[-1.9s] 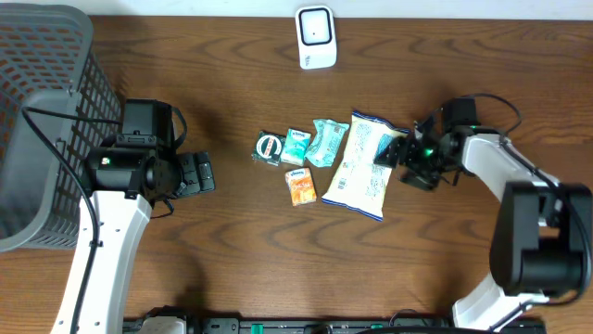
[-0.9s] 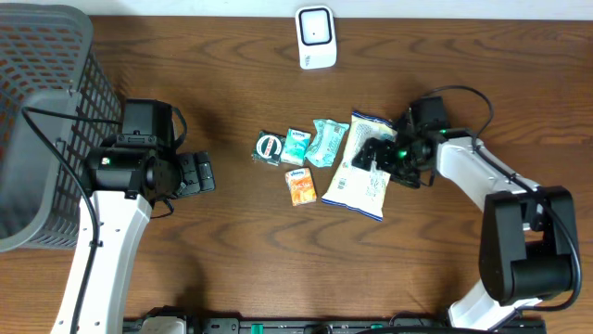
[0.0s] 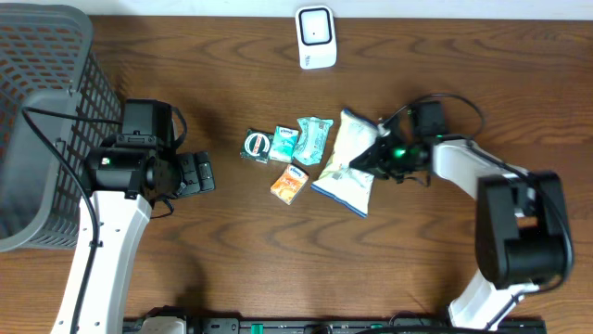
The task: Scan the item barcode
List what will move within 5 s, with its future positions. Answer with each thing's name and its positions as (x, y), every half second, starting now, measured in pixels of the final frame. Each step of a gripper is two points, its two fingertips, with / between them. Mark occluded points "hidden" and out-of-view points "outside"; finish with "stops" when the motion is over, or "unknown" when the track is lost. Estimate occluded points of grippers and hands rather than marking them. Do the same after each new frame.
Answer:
yellow and white snack bag: (352, 162) (366, 88) (362, 79) (359, 72) (358, 74) (358, 79) (372, 137) (418, 149) (381, 159) (372, 159) (370, 159)
robot's right gripper: (354, 162)/(354, 162) (362, 90)/(362, 90) (355, 78)/(355, 78) (355, 79)/(355, 79) (355, 82)/(355, 82) (355, 87)/(355, 87) (379, 138)/(379, 138) (420, 150)/(421, 150) (376, 151)/(382, 150) (336, 143)/(367, 136) (366, 134)/(407, 133)

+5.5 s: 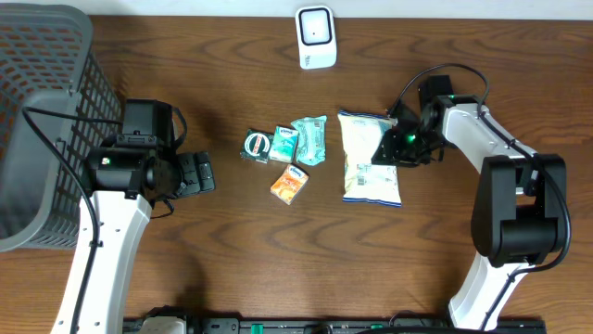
yellow and white snack bag: (370, 159) (394, 139) (418, 130) (423, 130) (423, 130) (419, 129) (405, 131) (389, 133) (376, 137) (385, 138) (398, 136)
robot's right gripper: (375, 160)/(380, 161) (390, 138)/(390, 138) (400, 124)/(400, 124) (372, 130)/(411, 123) (431, 115)/(466, 129) (419, 137)/(427, 142) (417, 129)/(417, 129) (394, 123)/(394, 123) (344, 157)/(369, 141) (325, 127)/(362, 115) (357, 122)/(398, 108)

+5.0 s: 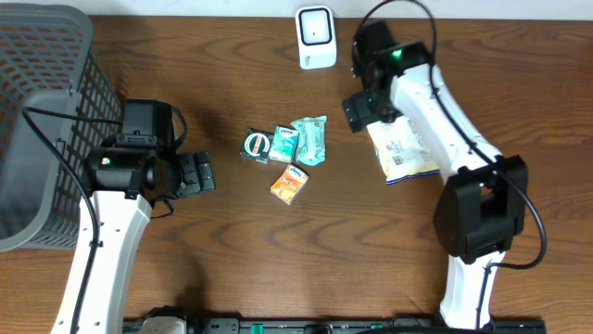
yellow and white snack bag: (398, 136) (398, 136) (400, 133) (362, 121) (366, 147) (366, 147) (363, 137) (356, 108) (336, 21) (342, 28) (408, 38)
robot's right gripper: (357, 124)/(398, 109) (367, 144)/(406, 130) (391, 140)/(391, 140) (351, 117)/(351, 117) (373, 148)/(382, 154) (389, 124)/(421, 128) (365, 154)/(372, 153) (351, 78)/(351, 78) outside (331, 27)/(331, 27) (448, 12)/(448, 12)

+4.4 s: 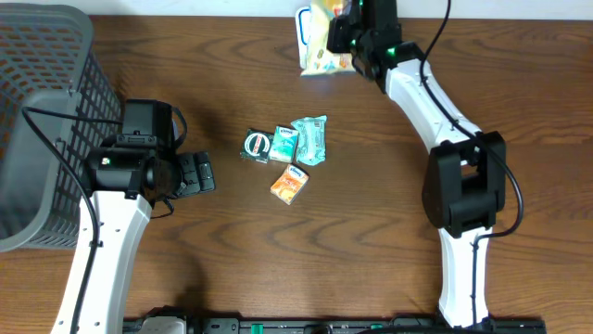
yellow and white snack bag: (330, 29) (389, 27) (485, 83) (529, 109) stops
mint green wipes pouch: (310, 140) (310, 140) (310, 140) (310, 140) (310, 140) (310, 140) (310, 140) (309, 140) (326, 149) (340, 154) (340, 154)
robot's right gripper: (332, 25)/(332, 25) (403, 11)/(403, 11) (520, 50)/(544, 60) (471, 60)/(496, 73) (344, 96)/(377, 99) (322, 110)/(355, 110) (315, 127)/(334, 129) (299, 145)/(319, 144) (314, 157)/(330, 157) (348, 153)/(367, 153) (343, 165)/(353, 165)

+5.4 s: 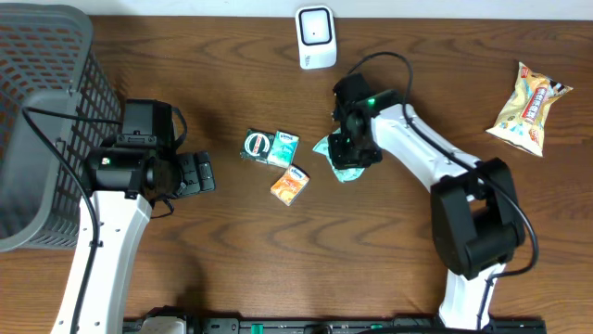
mint green wipes pouch: (340, 156) (343, 162) (344, 163) (344, 163) (348, 172) (353, 177) stops
robot's right gripper: (339, 166)/(346, 166) (364, 202)/(377, 200) (369, 180)/(376, 179) (351, 173)/(359, 173) (363, 183)/(371, 182) (372, 168)/(392, 169) (365, 165)/(393, 168) (365, 155)/(403, 163) (352, 167)/(385, 177) (352, 165)/(372, 172) (344, 171)/(356, 176)

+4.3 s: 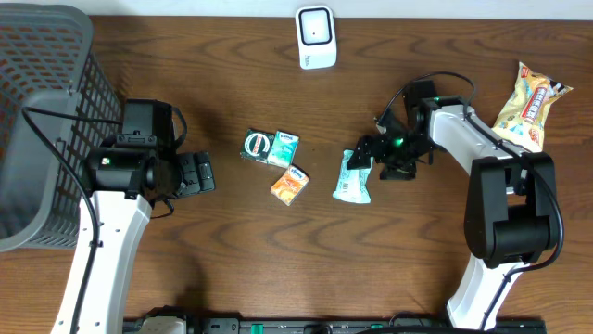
mint green wipes pouch: (353, 176) (353, 176) (353, 176) (353, 175) (359, 146) (353, 132) (350, 125) (345, 128) (343, 129) (345, 129) (370, 133)
robot's right gripper: (350, 166)/(378, 175) (347, 165)/(363, 171) (349, 175)/(349, 175) (354, 170)/(354, 170) (359, 139)/(359, 139) (352, 124)/(352, 124) (350, 120)/(350, 120) (344, 123)/(344, 123) (342, 123)/(342, 123) (344, 124)/(344, 124) (370, 127)/(370, 127)

